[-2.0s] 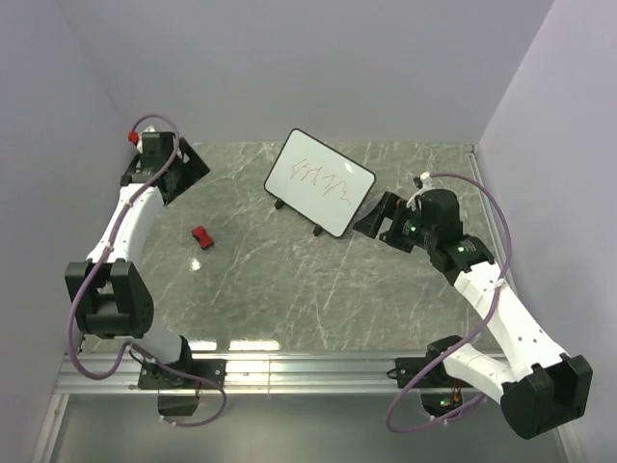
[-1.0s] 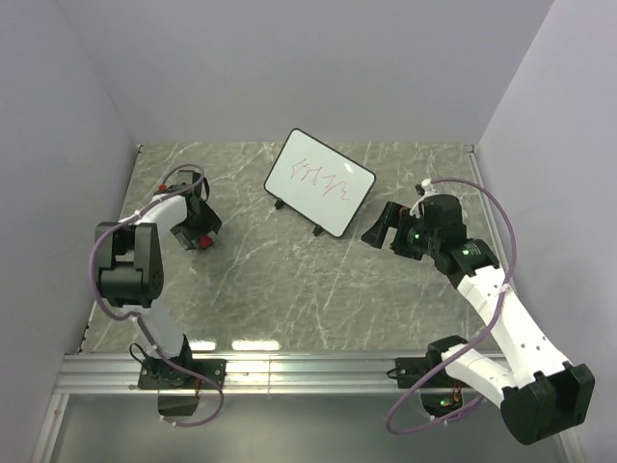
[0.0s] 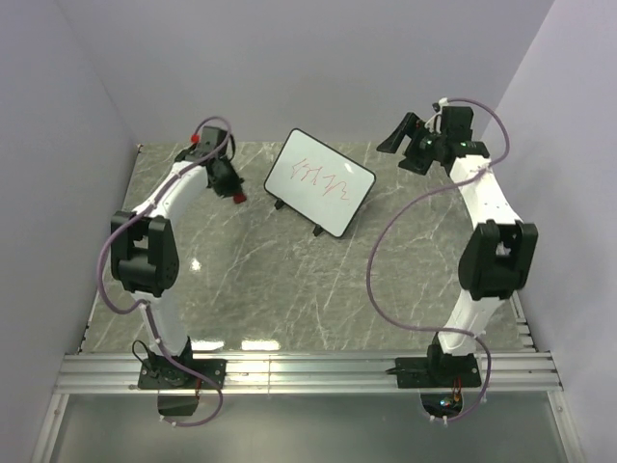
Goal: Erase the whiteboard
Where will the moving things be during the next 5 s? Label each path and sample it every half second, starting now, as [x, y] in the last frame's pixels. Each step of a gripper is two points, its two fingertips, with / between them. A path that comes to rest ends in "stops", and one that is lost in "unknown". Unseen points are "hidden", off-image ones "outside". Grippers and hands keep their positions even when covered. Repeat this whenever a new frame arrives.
red bone-shaped eraser: [237, 194] [283, 194] [312, 188] [333, 192] [363, 204] [351, 205] [328, 186] [338, 193] [304, 185] [319, 188] [337, 196]
robot's left gripper: [238, 193]/[239, 193] [284, 193]/[285, 192] [311, 190]/[312, 190] [334, 193]/[335, 193] [364, 205]/[365, 205] [351, 206]/[352, 206] [325, 185]/[326, 185] [341, 197]/[342, 197] [307, 185]/[308, 185] [310, 187]/[311, 187] [342, 201]/[343, 201]
robot's right gripper: [378, 148]/[398, 163] [359, 151]/[372, 162] [353, 166]/[367, 175] [352, 179]/[358, 183] [349, 183]/[352, 185] [346, 184]/[349, 186] [346, 186]/[349, 187] stops

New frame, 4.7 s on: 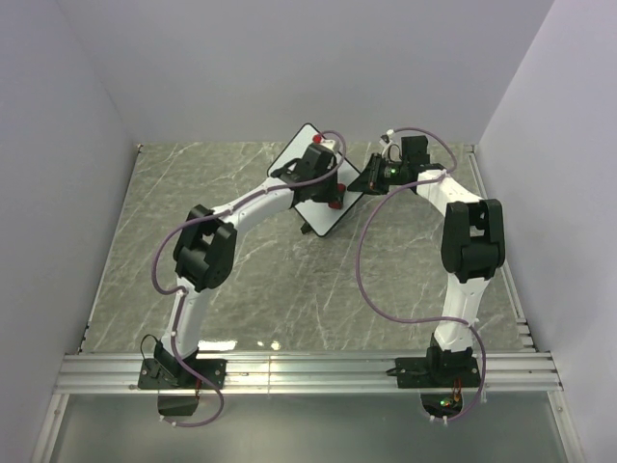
red bone-shaped eraser: [337, 196] [337, 196] [307, 166] [325, 173] [345, 182] [300, 173] [289, 168] [316, 169] [323, 166] [310, 164] [291, 161]
small black-framed whiteboard: [316, 179] [316, 179] [317, 179] [317, 179] [317, 179] [320, 181] [321, 185] [319, 190] [318, 192] [317, 195] [307, 195]
robot's left gripper: [339, 199]/[340, 199] [340, 200]/[341, 200] [308, 168]/[309, 168] [321, 173]/[322, 173] [344, 184]/[345, 184] [277, 176]/[278, 176] [285, 176]/[285, 176] [329, 175]/[330, 175] [329, 171]/[330, 171] [309, 166]/[310, 166] [299, 165]/[300, 165]
robot's right gripper: [349, 190]/[350, 191] [349, 190]/[350, 191] [348, 191]/[349, 192] [347, 192]/[348, 193] [348, 193]/[349, 194] [343, 202]/[344, 202] [341, 210]/[342, 210] [330, 233]/[330, 233] [329, 231]/[330, 231] [326, 233]/[327, 233] [321, 230]/[322, 230]

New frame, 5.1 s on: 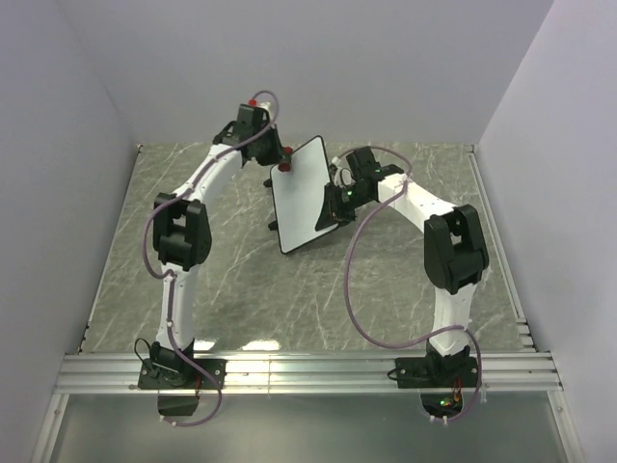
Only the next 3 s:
red bone-shaped eraser: [285, 159] [258, 167] [222, 214] [224, 230] [228, 235] stops
robot's left gripper: [286, 161]/[287, 160] [257, 168]/[258, 167] [223, 213]/[224, 213] [203, 246]/[231, 235] [196, 240]/[227, 230] [199, 240]/[230, 228] [195, 199]/[227, 184]
robot's right gripper: [316, 229]/[320, 230] [302, 203]/[322, 208] [315, 188]/[336, 195] [334, 194]/[353, 202] [345, 211]/[365, 218] [355, 220]/[375, 226] [364, 231]/[385, 235]

